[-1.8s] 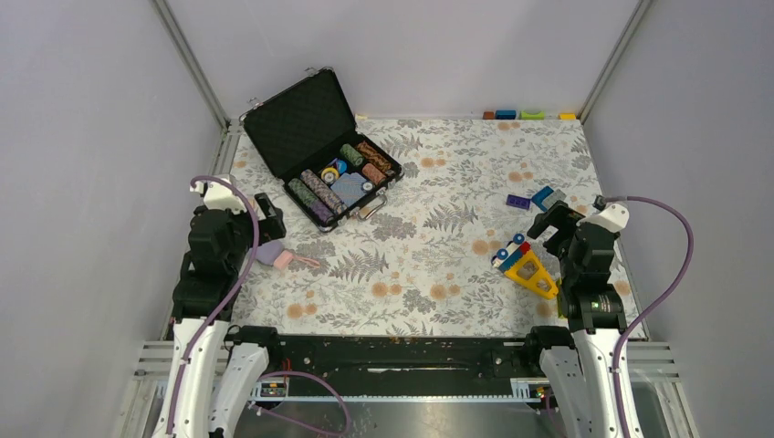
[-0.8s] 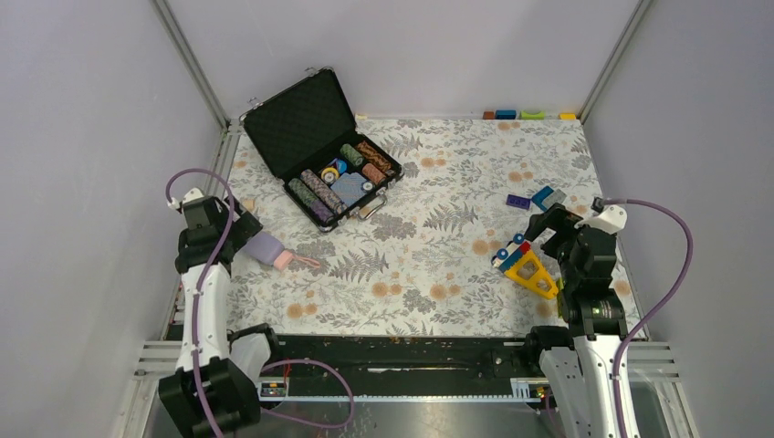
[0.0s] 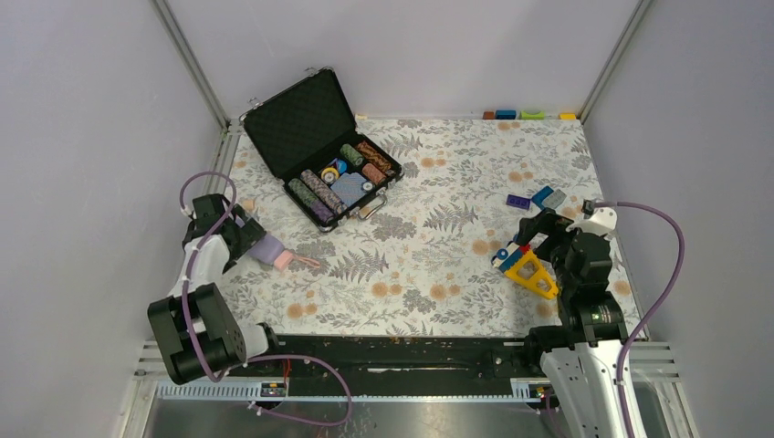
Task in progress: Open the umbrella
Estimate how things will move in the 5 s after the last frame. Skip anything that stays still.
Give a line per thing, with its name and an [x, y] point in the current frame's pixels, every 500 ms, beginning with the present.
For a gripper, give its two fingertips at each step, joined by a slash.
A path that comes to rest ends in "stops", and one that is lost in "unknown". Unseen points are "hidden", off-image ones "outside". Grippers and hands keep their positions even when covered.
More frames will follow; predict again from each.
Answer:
lavender umbrella case with pink umbrella: [261, 247] [262, 246] [267, 243] [268, 242] [300, 228] [340, 217] [369, 240] [368, 246] [366, 250] [364, 250] [371, 254]
robot's left gripper: [235, 261]/[260, 237] [246, 252]/[270, 229] [254, 243]/[281, 224] [257, 243]/[275, 233] [273, 218]/[290, 212] [341, 207]/[357, 215] [368, 235]/[380, 248] [371, 243]/[383, 255] [369, 245]/[381, 257] [364, 243]/[378, 254] [366, 249]/[389, 274]
robot's right gripper: [522, 219]/[556, 232] [516, 220]/[549, 232] [512, 218]/[545, 229] [509, 218]/[541, 228] [490, 221]/[520, 223] [457, 213]/[474, 218] [412, 217]/[430, 217] [390, 223]/[406, 224] [379, 220]/[400, 223] [365, 228]/[382, 229] [375, 235]/[383, 235]

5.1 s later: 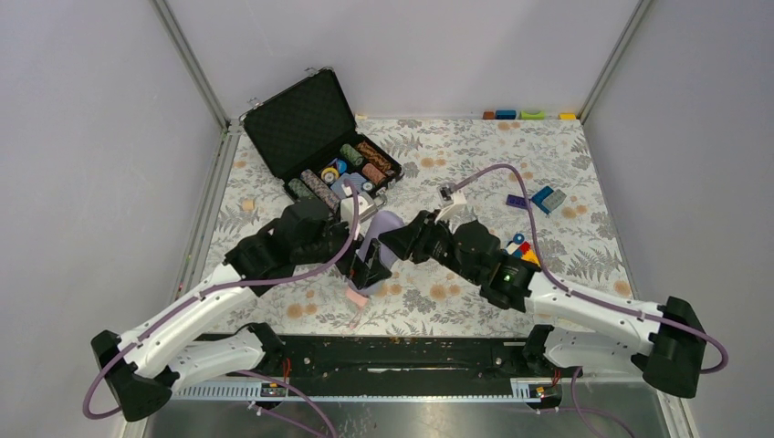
lavender umbrella case with pink umbrella: [375, 255] [399, 255] [392, 266] [391, 264] [387, 242] [380, 218] stops
robot's left gripper: [370, 246]/[391, 272] [372, 230]/[384, 262] [395, 255]/[400, 285] [400, 270]/[401, 281] [394, 247]/[400, 256] [389, 220]/[394, 226] [388, 227]/[395, 231] stops
robot's right gripper: [382, 234]/[390, 233] [408, 238]/[414, 233] [401, 251]/[404, 242] [401, 247]/[403, 238] [416, 259]/[428, 235] [404, 282]/[421, 255] [392, 273]/[412, 247] [377, 277]/[393, 252] [372, 274]/[385, 255] [374, 270]/[387, 252] [378, 268]/[389, 253]

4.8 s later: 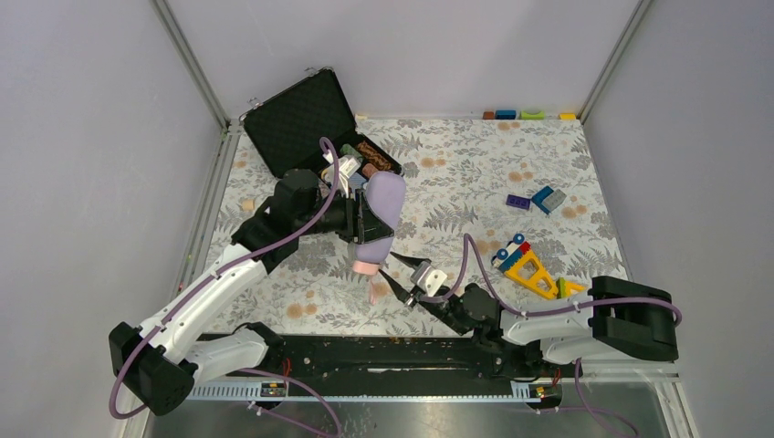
lavender umbrella case with pink umbrella: [379, 221] [379, 221] [380, 221] [380, 221] [380, 221] [380, 221] [380, 221] [381, 222] [382, 223] [380, 230] [379, 240]
robot's left gripper: [384, 227]/[393, 230] [384, 227]/[392, 230] [384, 227]/[393, 230] [384, 227]/[393, 231] [384, 228]/[393, 231] [384, 228]/[393, 231] [385, 228]/[393, 231] [385, 228]/[394, 231] [386, 228]/[394, 232] [386, 234]/[394, 238] [383, 248]/[389, 255]
robot's right gripper: [377, 268]/[390, 252] [378, 269]/[389, 255] [376, 267]/[385, 255] [374, 267]/[382, 255] [373, 266]/[380, 257] [375, 262]/[380, 255] [379, 258]/[379, 258] [386, 254]/[386, 254] [391, 252]/[391, 252] [393, 253]/[393, 253] [394, 260]/[394, 260]

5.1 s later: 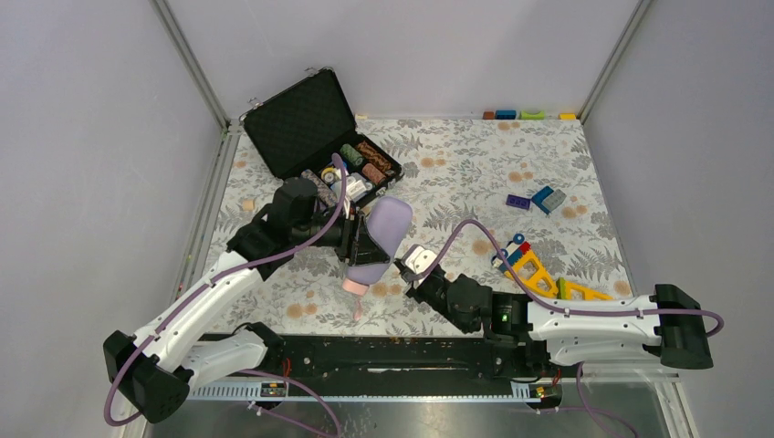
lavender umbrella case with pink umbrella: [379, 243] [379, 246] [379, 249] [383, 257] [386, 276] [389, 294] [387, 300] [387, 297] [397, 260] [403, 210] [395, 192]
robot's left gripper: [383, 249]/[389, 256] [382, 253]/[388, 259] [383, 255]/[390, 262] [386, 263]/[392, 270] [385, 272]/[392, 279] [392, 301]/[395, 311] [391, 310]/[393, 322] [388, 305]/[391, 322] [357, 221]/[377, 249] [348, 205]/[363, 220] [381, 185]/[387, 203]
robot's right gripper: [395, 259]/[395, 259] [404, 248]/[404, 248] [413, 228]/[413, 228] [420, 228]/[420, 228] [426, 257]/[450, 235] [417, 294]/[430, 265] [404, 303]/[410, 281] [397, 299]/[399, 291] [412, 261]/[417, 251] [422, 218]/[427, 206] [415, 200]/[418, 189]

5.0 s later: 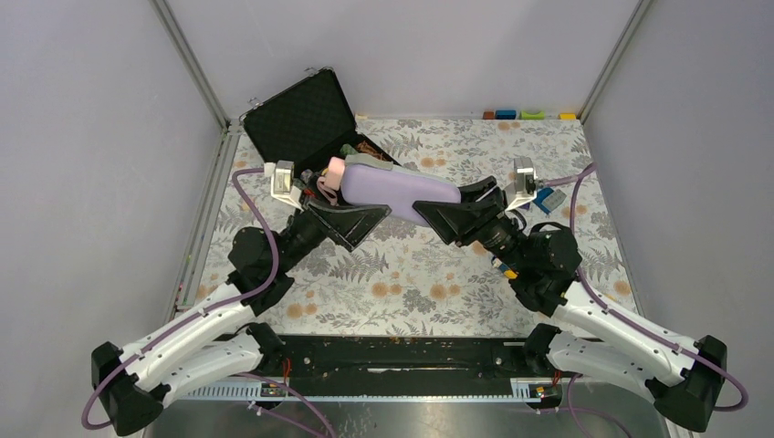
lavender umbrella case with pink umbrella: [394, 191] [398, 190] [393, 196] [384, 199] [377, 201] [372, 201] [370, 205] [375, 220] [385, 236] [391, 258] [394, 259]
robot's left gripper: [383, 185]/[388, 203] [389, 175]/[391, 190] [386, 188]/[386, 195] [373, 191]/[377, 193] [367, 196]/[372, 196] [362, 196]/[366, 195] [361, 199]/[366, 199] [366, 215]/[373, 218] [378, 227]/[385, 236] [385, 250]/[390, 259] [389, 251]/[394, 259]
robot's right gripper: [415, 200]/[417, 189] [418, 200]/[419, 189] [426, 222]/[435, 201] [422, 249]/[440, 221] [409, 240]/[417, 227] [408, 227]/[409, 226] [413, 222]/[413, 222] [418, 226]/[418, 226] [418, 243]/[418, 243] [405, 247]/[405, 247] [409, 249]/[412, 244]

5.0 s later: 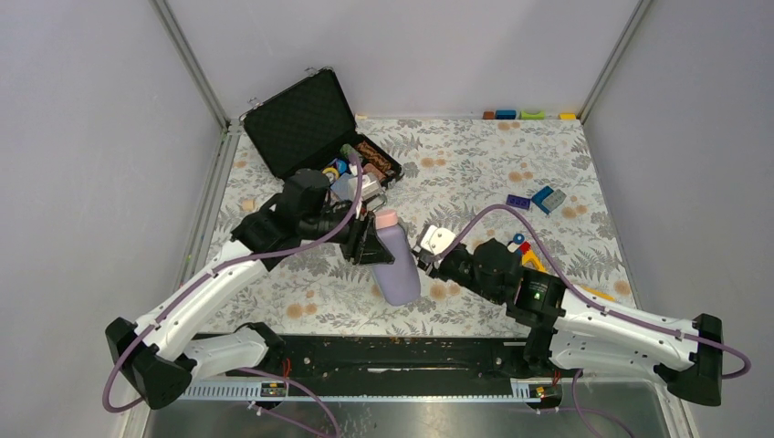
lavender umbrella case with pink umbrella: [394, 259] [392, 241] [394, 241] [403, 241] [431, 233] [454, 229] [455, 240] stops
robot's left gripper: [389, 249]/[394, 257] [384, 227]/[392, 232] [388, 234]/[394, 237] [389, 234]/[396, 236] [379, 229]/[398, 238] [337, 197]/[366, 208] stops
robot's right gripper: [409, 249]/[416, 237] [410, 242]/[441, 215] [381, 263]/[409, 238] [378, 257]/[406, 239] [392, 254]/[412, 244] [447, 239]/[468, 238] [437, 247]/[468, 244] [447, 247]/[480, 242] [457, 243]/[491, 238] [460, 239]/[495, 236] [451, 247]/[486, 241]

